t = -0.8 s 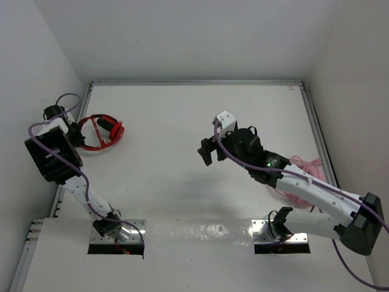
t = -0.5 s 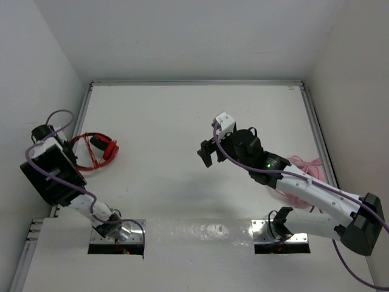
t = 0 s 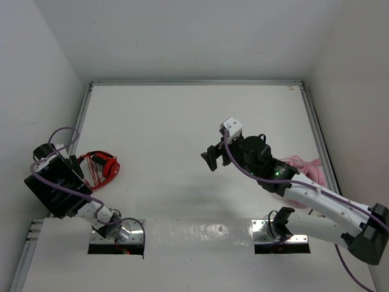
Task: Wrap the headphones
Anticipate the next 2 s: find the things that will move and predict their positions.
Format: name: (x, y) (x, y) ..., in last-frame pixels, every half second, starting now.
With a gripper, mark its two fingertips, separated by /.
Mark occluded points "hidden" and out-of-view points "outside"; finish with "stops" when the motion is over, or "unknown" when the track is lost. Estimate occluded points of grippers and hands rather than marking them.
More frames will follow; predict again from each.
robot's left gripper: (64, 185)/(78, 180) (58, 182)/(76, 176) (53, 165)/(68, 160) (17, 124)/(41, 121) (5, 110)/(38, 109)
robot's right gripper: (202, 152)/(220, 138) (202, 152)/(220, 138) (204, 151)/(222, 138) (260, 136)/(284, 138) (267, 141)/(291, 147)

